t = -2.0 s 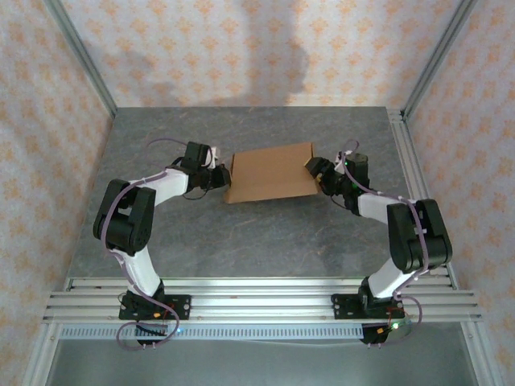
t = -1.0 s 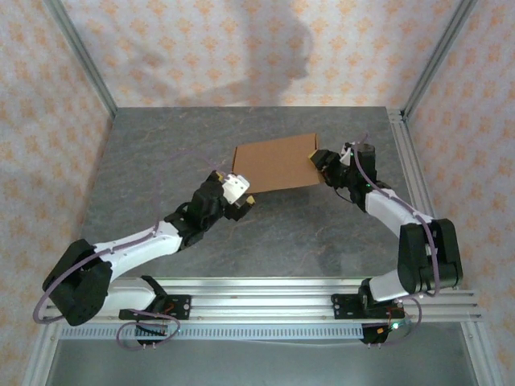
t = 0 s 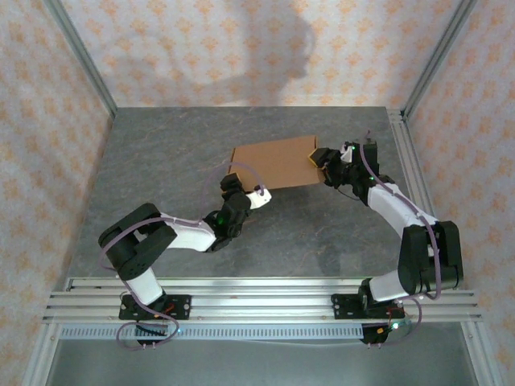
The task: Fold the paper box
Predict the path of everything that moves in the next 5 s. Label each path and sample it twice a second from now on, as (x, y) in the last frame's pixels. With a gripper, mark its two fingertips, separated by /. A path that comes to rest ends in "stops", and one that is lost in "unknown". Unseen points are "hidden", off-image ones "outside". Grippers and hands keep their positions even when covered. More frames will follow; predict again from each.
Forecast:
brown cardboard box: (275, 164) (274, 165) (274, 169) (273, 174) (272, 181) (270, 186) (265, 189) stops
robot's left gripper: (237, 175)/(248, 190) (240, 180)/(246, 188) (243, 182)/(248, 192) (239, 183)/(244, 192) (236, 197)/(240, 206) (236, 196)/(240, 204) (228, 202)/(231, 210) (229, 201)/(232, 209) stops
robot's right gripper: (310, 158)/(315, 168) (309, 158)/(315, 169) (314, 151)/(325, 169) (331, 146)/(353, 154) (315, 172)/(336, 155) (318, 178)/(330, 161) (315, 167)/(324, 153) (309, 165)/(314, 155) (308, 162)/(309, 160) stops

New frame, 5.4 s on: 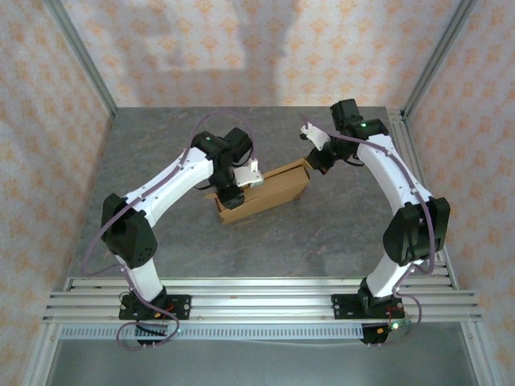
brown cardboard box: (262, 191) (264, 189) (266, 188) (267, 187) (271, 186) (270, 184) (264, 181) stops
robot's left gripper: (232, 198)/(236, 205) (234, 197)/(237, 204) (236, 196)/(239, 203) (236, 192)/(242, 201) (239, 183)/(256, 202) (245, 172)/(265, 190) (220, 161)/(244, 173) (198, 171)/(216, 175) (205, 174)/(210, 175) (209, 176)/(213, 177) (215, 175)/(215, 175)
robot's right gripper: (309, 162)/(309, 162) (308, 160)/(308, 160) (308, 159)/(308, 159) (307, 156)/(307, 156) (310, 152)/(310, 152) (305, 152)/(305, 152) stops

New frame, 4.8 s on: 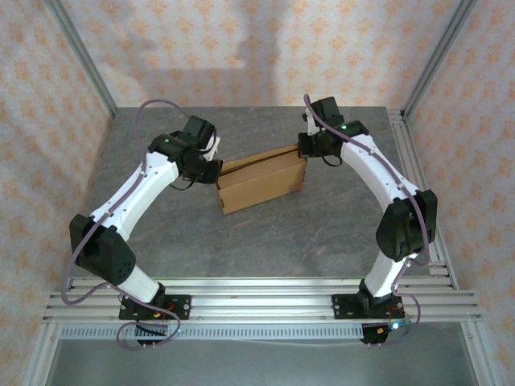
brown cardboard box: (262, 179) (265, 176) (267, 176) (268, 176) (269, 178) (270, 182) (270, 175) stops
robot's left gripper: (213, 177)/(213, 177) (219, 173)/(219, 173) (223, 173)/(223, 173) (222, 172)/(222, 172) (222, 170)/(222, 170) (224, 174)/(225, 174) (226, 165)/(227, 165) (227, 156)/(227, 156) (226, 156)/(228, 156) (224, 161)/(236, 159) (217, 167)/(231, 165)
robot's right gripper: (303, 149)/(303, 149) (306, 148)/(306, 148) (308, 147)/(308, 147) (308, 149)/(308, 149) (306, 147)/(307, 147) (307, 148)/(308, 148) (311, 147)/(311, 147) (313, 144)/(313, 144) (314, 149)/(315, 149) stops

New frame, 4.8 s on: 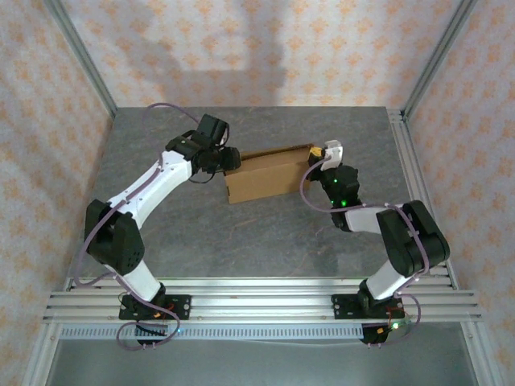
robot's left gripper: (222, 164)/(235, 161) (218, 166)/(230, 163) (223, 172)/(230, 169) (222, 171)/(228, 169) (222, 171)/(228, 169) (222, 171)/(228, 169) (222, 171)/(228, 168) (222, 171)/(228, 168) (222, 170)/(229, 168) (221, 171)/(230, 168) (214, 176)/(231, 172)
robot's right gripper: (312, 149)/(312, 149) (312, 149)/(312, 149) (312, 150)/(312, 150) (309, 151)/(316, 149) (304, 151)/(323, 146) (310, 128)/(330, 127) (305, 120)/(322, 122) (308, 140)/(320, 140) (310, 151)/(319, 151) stops

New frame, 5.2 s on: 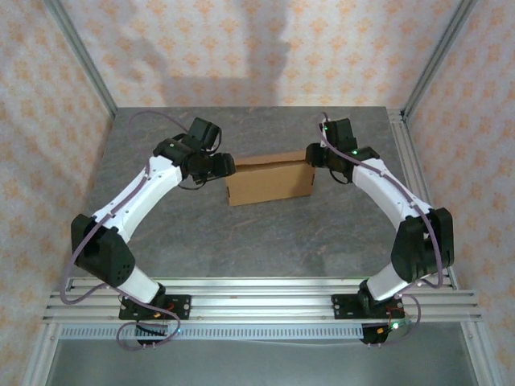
brown cardboard box: (270, 177) (270, 177) (270, 177) (270, 177) (270, 179) (270, 180) (270, 180) (270, 181) (271, 175) (277, 162) (280, 156)
robot's left gripper: (211, 175)/(230, 169) (211, 165)/(225, 160) (222, 171)/(226, 169) (224, 169)/(224, 169) (213, 173)/(228, 167) (187, 171)/(213, 158) (156, 191)/(180, 173) (155, 197)/(180, 179) (156, 198)/(181, 181) (157, 198)/(182, 181) (160, 197)/(185, 181)
robot's right gripper: (310, 155)/(318, 155) (310, 155)/(318, 156) (311, 157)/(317, 158) (313, 157)/(314, 157) (302, 151)/(320, 154) (278, 159)/(298, 140) (244, 177)/(242, 150) (235, 187)/(231, 171) (237, 182)/(235, 169) (246, 161)/(246, 147) (241, 164)/(246, 138)

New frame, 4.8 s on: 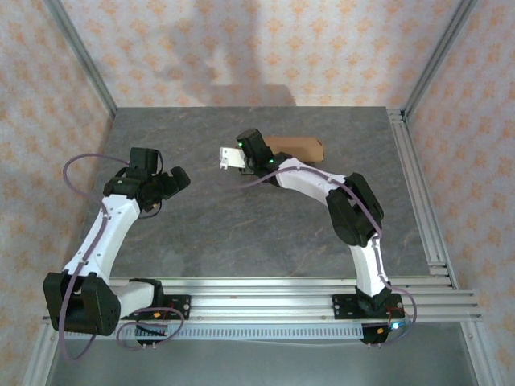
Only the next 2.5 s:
robot's left gripper: (157, 197)/(182, 181) (158, 195)/(183, 181) (148, 176)/(177, 170) (145, 177)/(174, 174) (158, 181)/(186, 179) (157, 181)/(185, 179)
robot's right gripper: (244, 159)/(245, 146) (242, 165)/(251, 138) (313, 153)/(341, 146) (346, 183)/(372, 188) (345, 177)/(372, 182) (346, 176)/(373, 182)

